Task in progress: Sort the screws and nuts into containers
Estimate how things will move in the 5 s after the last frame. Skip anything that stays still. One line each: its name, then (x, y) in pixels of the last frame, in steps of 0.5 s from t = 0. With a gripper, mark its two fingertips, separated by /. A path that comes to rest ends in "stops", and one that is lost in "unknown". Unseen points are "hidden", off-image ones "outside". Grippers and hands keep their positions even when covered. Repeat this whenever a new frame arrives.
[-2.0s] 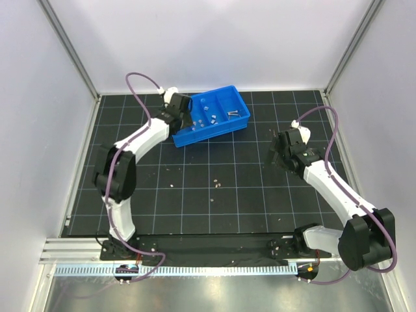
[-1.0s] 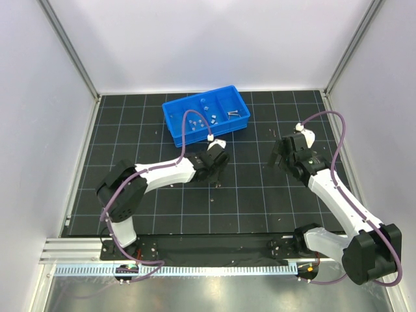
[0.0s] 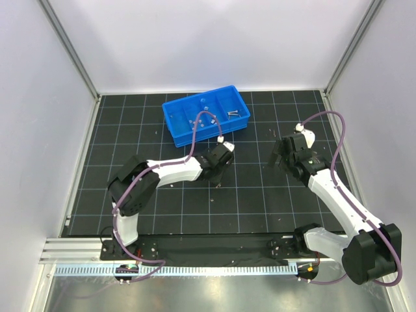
left gripper: (214, 183)/(217, 182) (214, 183)/(217, 182) (214, 184)/(217, 182) (209, 174)/(213, 172) (198, 146)/(201, 145) (186, 120)/(190, 118) (188, 133)/(195, 131) (218, 182)/(226, 181) (215, 193)/(222, 193) stops

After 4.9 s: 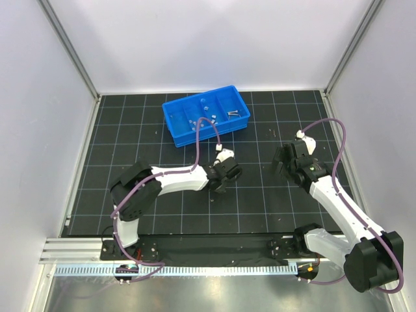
small metal nut: hidden hidden (210, 183) (207, 181) (207, 181) hidden hidden hidden hidden (171, 118) (171, 118)
left gripper: (217, 192)/(224, 191) (216, 189)/(222, 188) (209, 178)/(215, 176) (203, 158)/(209, 157) (205, 177)/(214, 174) (205, 184)/(214, 182) (207, 185)/(211, 183) (193, 162)/(196, 161) (178, 126)/(183, 125) (195, 145)/(202, 143) (214, 183)/(222, 180)

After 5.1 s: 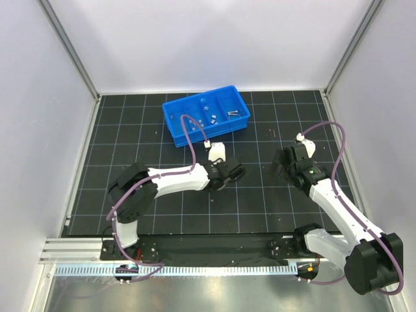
left gripper: (216, 189)/(225, 186) (220, 189)/(226, 187) (220, 189)/(224, 187) (211, 176)/(215, 174) (186, 131)/(190, 130) (189, 137)/(197, 135) (215, 187)/(223, 184) (210, 201)/(219, 199) (206, 207)/(217, 204) stops

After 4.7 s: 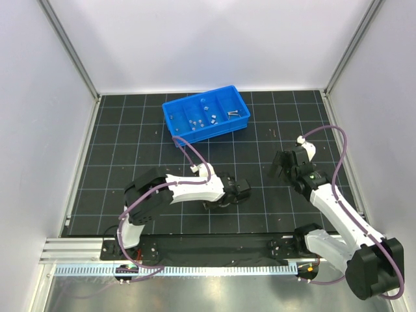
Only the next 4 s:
left gripper: (207, 208)/(214, 206) (209, 206)/(214, 205) (206, 192)/(210, 191) (190, 153)/(194, 151) (175, 117)/(182, 122) (168, 88)/(179, 114) (121, 131)/(145, 148) (116, 158)/(144, 168) (121, 158)/(148, 169)
right gripper: (270, 175)/(284, 181) (270, 175)/(284, 181) (271, 175)/(284, 181) (270, 174)/(282, 179) (267, 166)/(279, 172) (269, 155)/(282, 162) (275, 158)/(288, 165) (275, 170)/(288, 177) (272, 171)/(286, 178)

